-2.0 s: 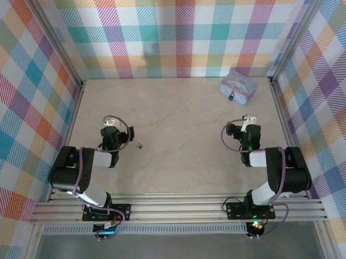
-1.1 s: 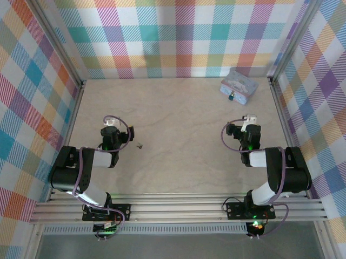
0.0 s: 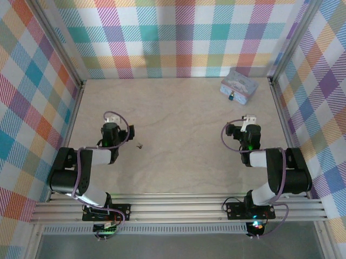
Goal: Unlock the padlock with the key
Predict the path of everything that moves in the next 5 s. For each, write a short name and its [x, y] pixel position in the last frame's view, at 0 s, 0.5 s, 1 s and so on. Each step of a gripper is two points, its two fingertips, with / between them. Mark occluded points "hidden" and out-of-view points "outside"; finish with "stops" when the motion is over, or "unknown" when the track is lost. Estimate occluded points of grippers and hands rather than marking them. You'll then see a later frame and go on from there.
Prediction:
light blue tin box: [239, 87] [239, 87] [239, 87] [238, 87] [237, 93] [228, 103] [207, 115] [198, 121] [192, 123] [187, 118] [168, 113]
small teal padlock: [231, 97] [231, 97] [231, 97] [231, 97] [230, 101] [221, 112] [202, 127] [195, 133] [189, 136] [186, 130] [173, 124]
robot's left gripper: [111, 127]/[129, 126] [107, 114]/[125, 110] [126, 116]/[142, 111] [161, 113]/[175, 112] [162, 115]/[176, 114] [160, 120]/[174, 117] [158, 121]/[172, 118] [157, 121]/[170, 119] [173, 121]/[182, 119] [173, 119]/[177, 117] [153, 120]/[158, 118]
robot's right gripper: [232, 123]/[250, 124] [236, 97]/[255, 101] [245, 92]/[259, 101] [245, 91]/[254, 99] [242, 98]/[248, 104] [234, 110]/[240, 114] [213, 122]/[220, 125] [203, 131]/[212, 134] [206, 128]/[215, 132] [200, 116]/[205, 119] [176, 104]/[182, 107]

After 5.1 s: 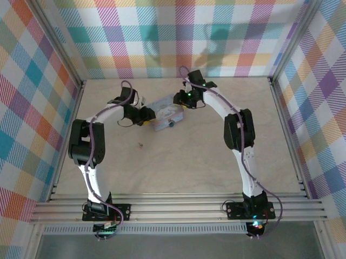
light blue tin box: [165, 112] [156, 114] [153, 116] stops
small teal padlock: [171, 124] [161, 126] [157, 128] [157, 128] [157, 128] [157, 128] [157, 128] hidden hidden hidden hidden
small silver keys on a ring: [139, 146] [139, 146] [139, 146] [139, 146] [139, 146] hidden [156, 142] hidden hidden hidden [168, 135]
robot's left gripper: [151, 121]/[156, 118] [140, 122]/[147, 118] [126, 123]/[136, 119] [133, 143]/[139, 142] [137, 144]/[143, 144] [141, 145]/[142, 145] [152, 140]/[152, 140] [162, 127]/[162, 127] [163, 128]/[163, 128] [163, 128]/[163, 128] [159, 127]/[165, 128]
robot's right gripper: [173, 103]/[179, 105] [162, 107]/[170, 109] [164, 113]/[173, 116] [173, 130]/[183, 133] [179, 140]/[189, 143] [181, 142]/[191, 144] [186, 137]/[194, 139] [176, 139]/[180, 136] [164, 137]/[167, 131] [161, 135]/[161, 135] [167, 140]/[167, 140]

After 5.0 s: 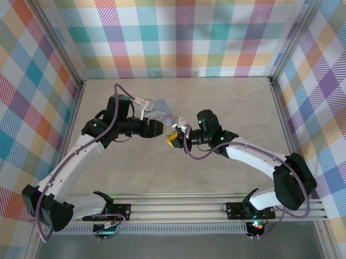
small silver keys on a ring: [168, 135] [179, 142] [180, 141] [182, 132] [182, 122] [184, 115] [184, 114] [183, 114] [182, 116] [181, 118] [181, 121]
robot's left gripper: [159, 127]/[165, 128] [170, 134]/[174, 141] [179, 143]/[180, 144] [179, 132]/[179, 132] [181, 121]/[181, 121] [183, 116]/[183, 116] [182, 114]/[182, 114] [179, 115]/[179, 115] [179, 118]/[179, 118] [178, 118]/[178, 118] [168, 123]/[172, 122]
robot's right gripper: [168, 140]/[168, 140] [179, 148]/[179, 147] [180, 149]/[180, 149] [188, 140]/[192, 136] [187, 124]/[190, 125] [186, 117]/[187, 119] [186, 115]/[188, 118] [185, 115]/[186, 118] [181, 112]/[181, 116] [181, 114]/[181, 114] [182, 111]/[183, 111]

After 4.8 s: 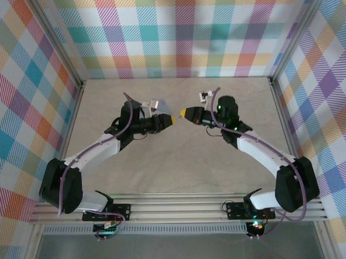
small silver keys on a ring: [181, 117] [183, 130] [182, 130] [183, 130] [184, 129] [183, 125] [183, 123] [184, 124] [185, 128] [187, 131] [188, 133]
robot's left gripper: [171, 123]/[175, 121] [173, 124]/[175, 127] [179, 127]/[180, 129] [181, 132]/[181, 132] [181, 128]/[181, 128] [181, 125]/[181, 125] [181, 123]/[181, 123] [180, 122]/[180, 122] [170, 122]/[174, 124] [182, 128]/[184, 132] [186, 132]/[186, 134]
robot's right gripper: [181, 112]/[181, 112] [182, 126]/[183, 126] [181, 126]/[181, 126] [180, 125]/[180, 125] [186, 120]/[190, 121] [187, 123]/[190, 127] [184, 120]/[185, 124] [184, 119]/[184, 119] [188, 109]/[188, 109] [189, 126]/[189, 126] [188, 128]/[188, 128]

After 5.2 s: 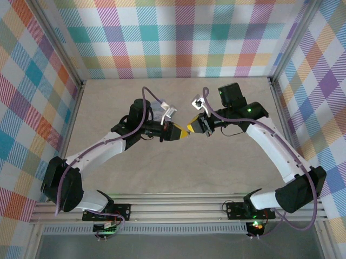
small silver keys on a ring: [189, 133] [189, 128] [188, 126] [189, 126] [189, 127] [189, 127] [190, 127] [191, 127] [190, 128] [190, 129] [191, 130]
robot's left gripper: [187, 134]/[187, 134] [187, 131]/[187, 131] [187, 131]/[187, 131] [187, 131]/[187, 131] [187, 130]/[187, 130] [187, 130]/[187, 130] [183, 126]/[187, 128] [183, 123]/[186, 125] [187, 124]/[188, 125] stops
robot's right gripper: [188, 127]/[188, 127] [189, 121]/[194, 118] [190, 118]/[193, 118] [189, 120]/[191, 120] [189, 121]/[190, 121] [189, 122]/[189, 122] [193, 121]/[193, 121] [193, 120]/[193, 120] [190, 121]/[190, 121] [192, 124]/[192, 124] [192, 125]/[192, 125]

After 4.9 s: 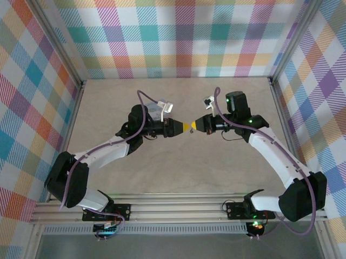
small silver keys on a ring: [191, 130] [191, 131] [190, 131] [190, 130] [191, 124] [189, 122] [190, 122] [189, 122] [189, 122] [180, 123] [157, 119]
robot's left gripper: [187, 126]/[189, 127] [189, 126]/[190, 127] [189, 128]/[189, 128] [184, 128]/[185, 129] [183, 123]/[184, 123] [188, 123]/[188, 123] [189, 124]/[189, 124] [189, 123]/[189, 122] [190, 121]/[190, 121] [183, 122]/[183, 122] [140, 122]/[140, 122]
robot's right gripper: [192, 125]/[192, 125] [191, 124]/[191, 124] [189, 124]/[190, 124] [190, 123]/[190, 123] [191, 117]/[191, 116] [190, 113]/[190, 113] [190, 112]/[190, 112] [190, 112]/[190, 112] [190, 112]/[190, 112] [190, 114]/[194, 114] [184, 106]/[193, 108]

